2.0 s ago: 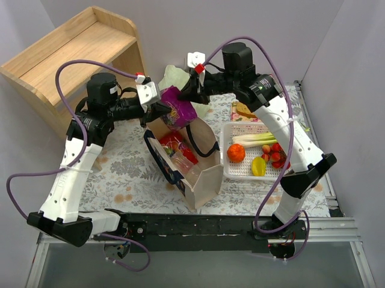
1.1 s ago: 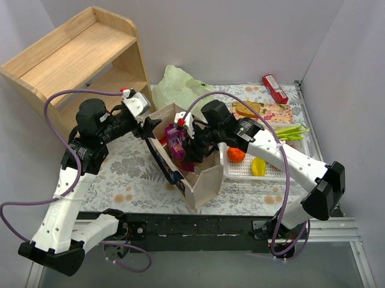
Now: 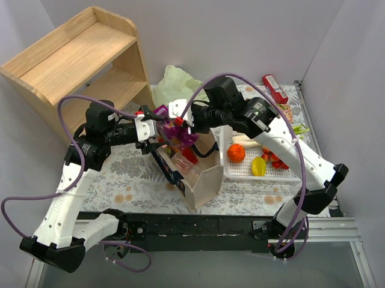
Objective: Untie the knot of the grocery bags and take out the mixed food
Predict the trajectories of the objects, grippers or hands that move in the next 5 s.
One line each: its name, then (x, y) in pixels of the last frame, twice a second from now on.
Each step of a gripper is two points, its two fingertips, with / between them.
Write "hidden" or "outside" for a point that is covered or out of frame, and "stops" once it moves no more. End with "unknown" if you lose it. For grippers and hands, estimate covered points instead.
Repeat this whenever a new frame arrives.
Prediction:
purple snack bag: (175, 128) (175, 125) (178, 130) (174, 115) (146, 83) (130, 82) (117, 80) (115, 82) (119, 77) stops
robot's left gripper: (165, 120)/(169, 141) (172, 126)/(173, 135) (176, 132)/(176, 133) (170, 101)/(171, 102) (138, 72)/(139, 72) (123, 74)/(124, 75) (108, 73)/(110, 74) (106, 83)/(107, 83) (113, 76)/(114, 76) (103, 73)/(109, 73) (102, 87)/(119, 88)
robot's right gripper: (181, 126)/(181, 126) (181, 124)/(181, 124) (180, 124)/(180, 124) (192, 85)/(205, 62) (214, 66)/(231, 46) (212, 69)/(229, 48) (209, 75)/(223, 55) (203, 75)/(215, 55) (201, 80)/(212, 60) (200, 83)/(211, 63) (201, 85)/(213, 66)

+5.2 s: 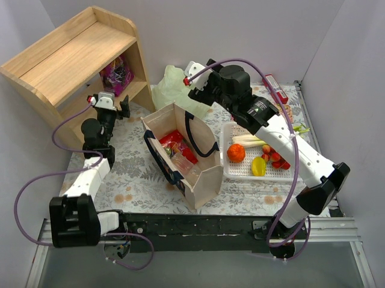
red snack bag: (178, 150) (178, 150) (178, 150) (178, 150) (178, 150) (178, 150) (178, 150) (176, 149) (177, 147) (182, 147) (186, 146)
robot's left gripper: (109, 91)/(128, 95) (149, 106)/(162, 119) (151, 112)/(165, 122) (146, 112)/(161, 124) (145, 115)/(159, 126) (143, 112)/(158, 123) (140, 112)/(155, 122) (142, 114)/(156, 124) stops
robot's right gripper: (201, 89)/(212, 70) (195, 135)/(199, 118) (177, 155)/(181, 145) (171, 155)/(181, 143) (169, 157)/(171, 154) (178, 139)/(178, 139) (183, 156)/(185, 152) (174, 160)/(184, 150) (181, 150)/(181, 150) (186, 128)/(186, 128) (179, 142)/(187, 133)

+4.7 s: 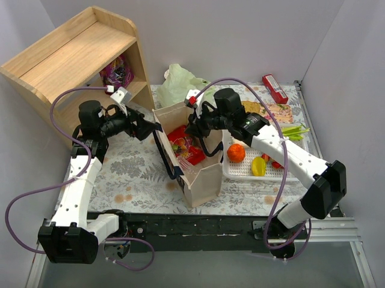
red snack bag: (185, 146) (186, 146) (187, 147) (187, 142) (182, 131) (179, 123) (179, 119) (180, 115) (179, 113) (179, 118) (174, 114)
robot's left gripper: (145, 115)/(158, 125) (144, 116)/(157, 125) (143, 116)/(157, 126) (144, 112)/(157, 123) (150, 107)/(160, 120) (152, 94)/(161, 108) (166, 82)/(174, 96) (173, 99)/(186, 112) (177, 93)/(188, 106) (182, 91)/(191, 102) (192, 96)/(193, 97)
robot's right gripper: (184, 132)/(186, 127) (184, 149)/(195, 140) (188, 151)/(188, 151) (197, 141)/(197, 141) (192, 135)/(192, 135) (190, 120)/(190, 120) (189, 114)/(189, 114) (186, 108)/(186, 108) (185, 108)/(185, 108) (184, 113)/(184, 113) (189, 114)/(186, 106)

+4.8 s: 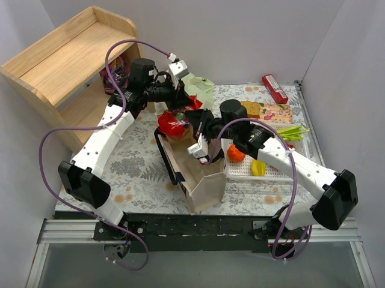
red snack bag: (179, 118) (163, 106) (160, 103) (158, 104) (158, 110) (159, 102) (161, 89) (128, 113) (106, 129) (100, 126) (96, 119)
robot's left gripper: (193, 101)/(193, 102) (170, 86)/(171, 87) (160, 73)/(161, 75) (161, 78)/(162, 80) (166, 89)/(167, 91) (162, 92)/(163, 94) (127, 88)/(145, 109) (10, 38)/(68, 48) outside/(44, 53) (1, 57)/(57, 71) (8, 61)/(62, 78)
robot's right gripper: (185, 114)/(185, 114) (196, 93)/(205, 76) (181, 97)/(186, 84) (176, 91)/(180, 78) (167, 88)/(168, 79) (169, 89)/(169, 89) (168, 66)/(168, 66) (124, 89)/(124, 89) (100, 114)/(100, 114) (97, 91)/(97, 91) (93, 102)/(93, 102)

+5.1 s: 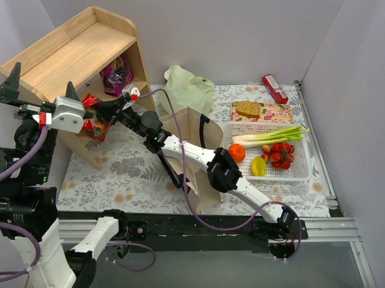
red snack bag: (95, 118) (100, 111) (106, 112) (108, 112) (109, 112) (112, 113) (115, 113) (118, 112) (107, 114) (91, 106) (86, 103)
robot's left gripper: (21, 61)/(71, 79) (47, 100)/(88, 116) (95, 110)/(116, 119) (80, 102)/(104, 111) (80, 104)/(103, 112) (73, 96)/(98, 106) (101, 107)/(102, 108) (102, 97)/(103, 98) (92, 102)/(93, 103) (80, 91)/(81, 91) (72, 96)/(73, 96)
robot's right gripper: (93, 103)/(93, 103) (106, 92)/(106, 92) (110, 90)/(110, 90) (111, 92)/(111, 92) (112, 93)/(112, 93) (115, 97)/(115, 97) (121, 105)/(121, 105) (123, 99)/(126, 92) (156, 97)/(166, 79) (165, 109)/(175, 91) (167, 113)/(177, 96)

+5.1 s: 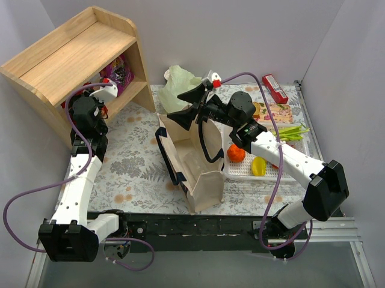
red snack bag: (85, 103) (78, 103) (77, 104) (75, 104) (74, 104) (73, 104) (71, 105) (72, 106) (73, 107) (80, 105) (86, 104)
robot's left gripper: (71, 97)/(72, 97) (65, 96)/(83, 105) (78, 99)/(104, 112) (111, 103)/(135, 120) (123, 118)/(144, 132) (100, 100)/(118, 118) (73, 91)/(89, 106) (78, 98)/(93, 112) (75, 107)/(82, 112) (94, 113)/(95, 114) (105, 122)/(106, 123)
robot's right gripper: (168, 114)/(177, 96) (168, 115)/(177, 98) (167, 116)/(177, 98) (172, 123)/(181, 105) (178, 139)/(186, 120) (177, 141)/(184, 122) (177, 141)/(184, 123) (177, 142)/(184, 123) (177, 143)/(185, 125) (179, 146)/(186, 128) (168, 128)/(176, 111)

